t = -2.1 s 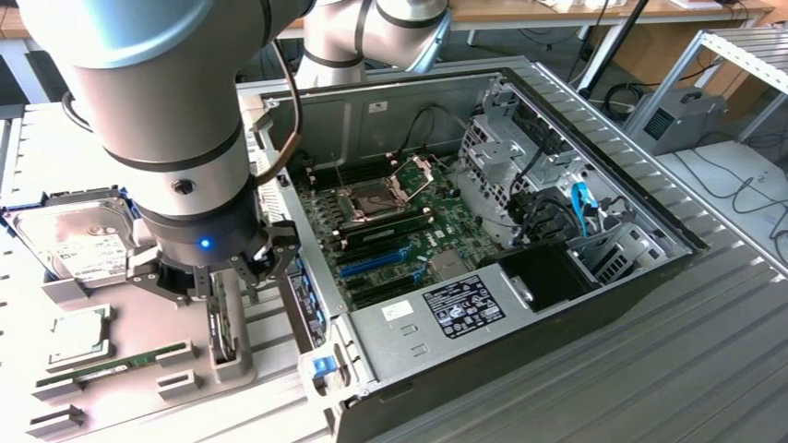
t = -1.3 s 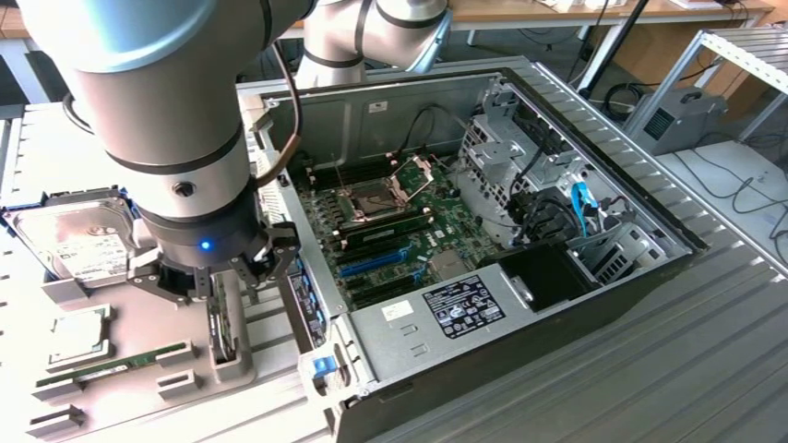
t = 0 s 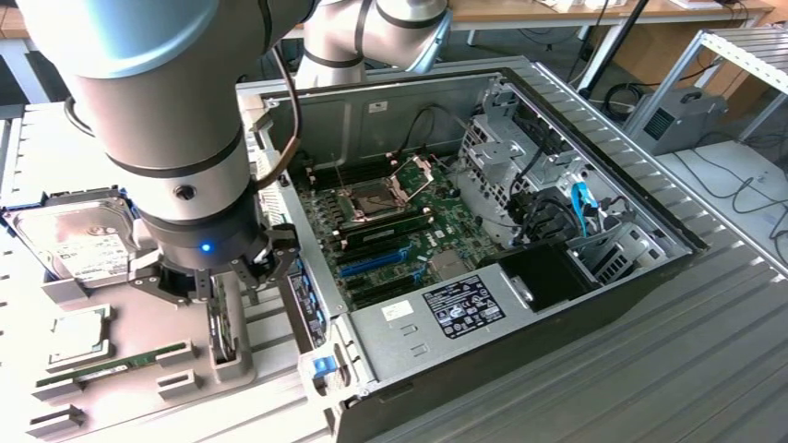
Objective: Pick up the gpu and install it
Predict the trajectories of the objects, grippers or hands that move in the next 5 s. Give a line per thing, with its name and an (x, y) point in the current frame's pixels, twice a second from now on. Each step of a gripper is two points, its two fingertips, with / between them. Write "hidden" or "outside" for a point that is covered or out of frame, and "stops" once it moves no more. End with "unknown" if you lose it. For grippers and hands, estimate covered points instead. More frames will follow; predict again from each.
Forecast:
gripper: (255, 299)/(221, 307) (252, 299)/(219, 307) (240, 292)/(206, 301) (232, 289)/(201, 296) (224, 291)/(209, 294) stops

